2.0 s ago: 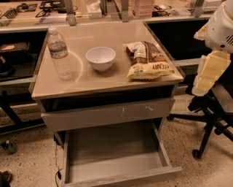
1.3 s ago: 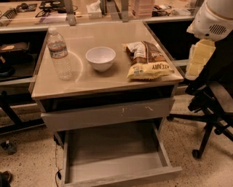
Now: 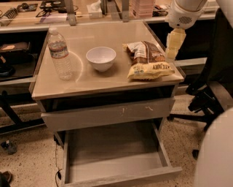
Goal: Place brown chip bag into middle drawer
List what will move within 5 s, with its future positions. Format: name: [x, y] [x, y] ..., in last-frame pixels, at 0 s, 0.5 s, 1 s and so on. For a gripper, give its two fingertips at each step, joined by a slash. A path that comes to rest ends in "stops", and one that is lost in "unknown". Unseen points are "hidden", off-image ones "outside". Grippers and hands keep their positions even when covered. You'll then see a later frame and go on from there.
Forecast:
robot gripper with yellow fingers: [169, 61]/[169, 46] [161, 60]/[161, 44] [154, 61]/[155, 45] [149, 63]/[150, 48] [145, 67]/[146, 51] [144, 72]/[145, 57] [144, 73]/[145, 61] [144, 73]/[145, 64] [143, 73]/[145, 67] [144, 71]/[145, 66] [144, 65]/[145, 60]

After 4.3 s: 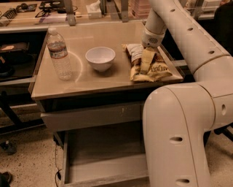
brown chip bag: [148, 64] [147, 60] [147, 59] [149, 59] [151, 60] [157, 68] [162, 76] [165, 89] [166, 98] [165, 111] [160, 122]
robot gripper with yellow fingers: [143, 73]/[145, 68] [144, 67]/[145, 62] [145, 65]/[146, 60] [147, 64]/[148, 60] [149, 64]/[150, 59] [155, 72]/[155, 67] [160, 80]/[160, 75] [163, 93]/[163, 87] [164, 102]/[164, 96] [162, 115]/[163, 109] [158, 126]/[158, 120]

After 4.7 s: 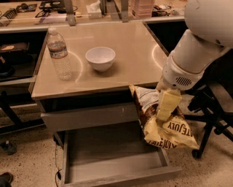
brown chip bag: [162, 119] [159, 124] [152, 133] [145, 141] [143, 142] [137, 146] [131, 150] [125, 155] [121, 159] [119, 158] [118, 156]
robot gripper with yellow fingers: [160, 123]/[161, 116] [157, 128]/[157, 121] [150, 137]/[150, 131] [143, 145]/[144, 139] [140, 146]/[141, 140] [134, 149]/[135, 144] [129, 152]/[130, 147] [123, 157]/[124, 151] [119, 159]/[120, 154] [117, 158]/[118, 153] [116, 156]/[117, 151]

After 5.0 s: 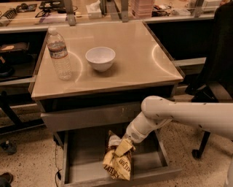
brown chip bag: [118, 156] [118, 153] [116, 155] [113, 157] [111, 155] [112, 151] [113, 148] [114, 147] [112, 147] stops
robot gripper with yellow fingers: [116, 156]/[117, 151] [115, 153]/[116, 148] [113, 153]/[114, 149] [110, 154]/[112, 150] [108, 152]/[110, 148] [109, 147]/[111, 144] [111, 144]/[112, 141] [110, 143]/[112, 140] [108, 144]/[110, 141] [107, 145]/[109, 142] [106, 146]/[109, 141]

